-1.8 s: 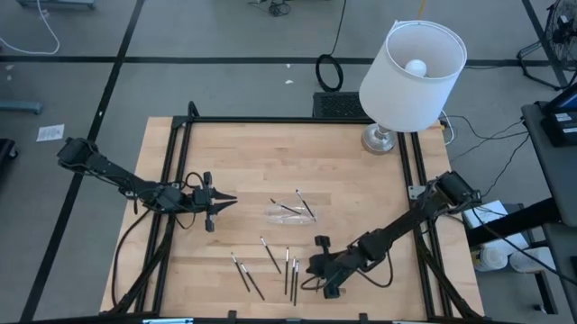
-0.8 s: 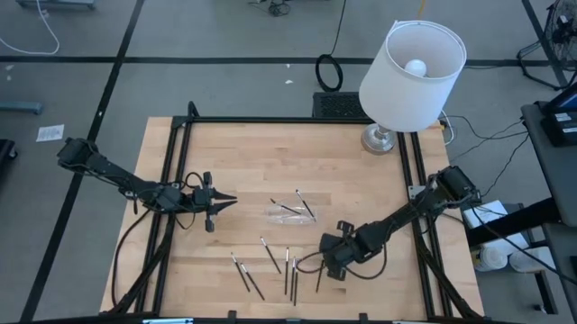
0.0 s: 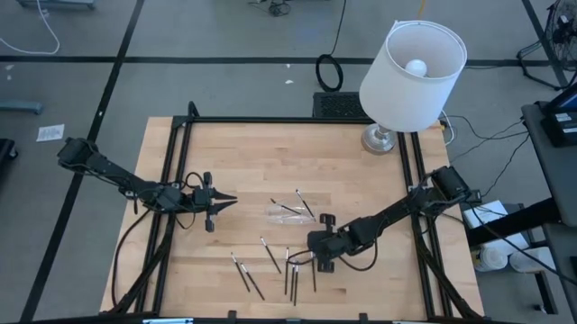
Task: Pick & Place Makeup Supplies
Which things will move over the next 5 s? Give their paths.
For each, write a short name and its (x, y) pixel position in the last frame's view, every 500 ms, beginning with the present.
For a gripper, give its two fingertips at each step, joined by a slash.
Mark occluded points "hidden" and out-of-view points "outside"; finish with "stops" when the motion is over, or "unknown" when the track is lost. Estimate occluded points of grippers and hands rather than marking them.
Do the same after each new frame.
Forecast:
thin black makeup brush: (313, 268) (314, 267) (315, 267) (315, 266) (313, 261) (311, 254) (310, 253) (310, 253) (314, 256) (322, 263) (325, 265)
robot's right gripper: (310, 245)/(310, 245) (307, 286)/(307, 286) (317, 293)/(317, 293) (331, 287)/(331, 287) (333, 261)/(333, 261) (324, 258)/(324, 258) (297, 255)/(298, 250) (302, 259)/(305, 249) (319, 252)/(320, 250) (335, 261)/(335, 261) (334, 263)/(334, 262)

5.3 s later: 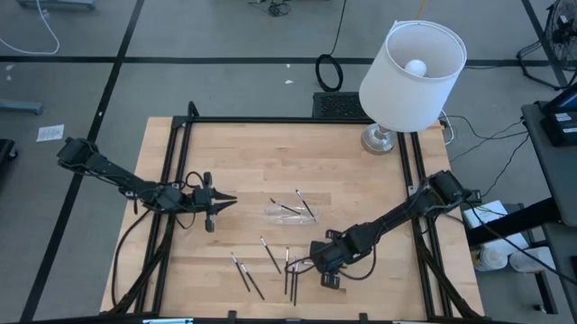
thin black makeup brush: (326, 265) (325, 265) (324, 265) (324, 265) (324, 265) (324, 266) (324, 266) (322, 263) (309, 247) (296, 231) (256, 247)
robot's right gripper: (328, 267)/(328, 263) (317, 271)/(318, 263) (315, 272)/(316, 264) (316, 268)/(318, 260) (323, 267)/(324, 260) (332, 265)/(332, 264) (329, 262)/(329, 262) (325, 261)/(325, 261) (324, 259)/(324, 259) (309, 239)/(309, 239) (285, 203)/(285, 203)

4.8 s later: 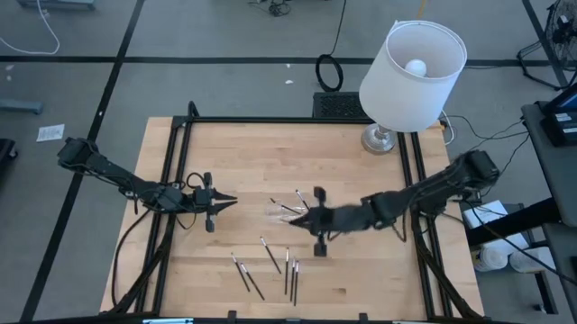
thin black makeup brush: (288, 221) (218, 270) (196, 263) stops
thin black makeup brush: (241, 272) (233, 284) (222, 296) stops
robot's right gripper: (290, 221)/(290, 221) (279, 195)/(279, 195) (280, 215)/(280, 215) (288, 256)/(288, 256) (289, 268)/(289, 267) (294, 280)/(295, 278) (288, 287)/(288, 286) (291, 286)/(291, 286) (292, 285)/(292, 285) (302, 283)/(302, 283) (309, 283)/(309, 283)

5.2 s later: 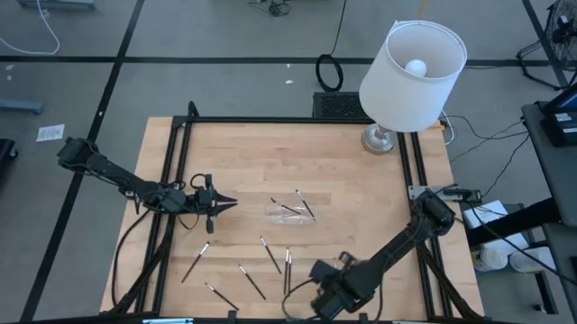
thin black makeup brush: hidden (328, 292) (332, 274) hidden hidden hidden hidden hidden (338, 267) (338, 268) hidden
robot's right gripper: (328, 282)/(328, 282) (334, 285)/(338, 280) (334, 280)/(341, 273) (346, 269)/(346, 268) (344, 269)/(344, 268) (344, 268)/(344, 267) (340, 269)/(340, 269) (339, 270)/(339, 270) (338, 266)/(338, 266) (337, 268)/(337, 268) (334, 272)/(335, 268)

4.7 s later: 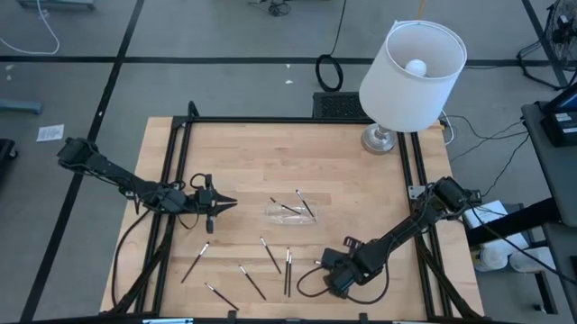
robot's right gripper: (336, 271)/(336, 271) (329, 269)/(331, 264) (325, 269)/(327, 262) (337, 265)/(340, 259) (341, 264)/(343, 260) (340, 265)/(341, 262) (337, 263)/(337, 262) (330, 260)/(330, 260) (330, 257)/(330, 257) (323, 249)/(323, 249) (327, 278)/(327, 278)

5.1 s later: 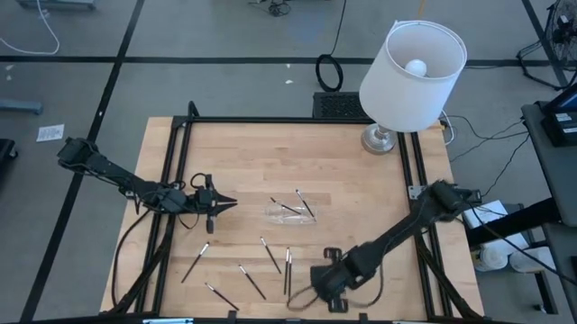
thin black makeup brush: hidden hidden hidden hidden hidden hidden hidden (282, 221) (285, 218) (289, 215) (293, 211)
robot's right gripper: (325, 287)/(325, 287) (322, 298)/(320, 290) (323, 299)/(320, 290) (325, 294)/(323, 290) (330, 287)/(330, 287) (313, 276)/(313, 276) (287, 257)/(287, 257) (267, 211)/(267, 211) (271, 198)/(271, 198) (278, 200)/(278, 200) (276, 197)/(279, 190)

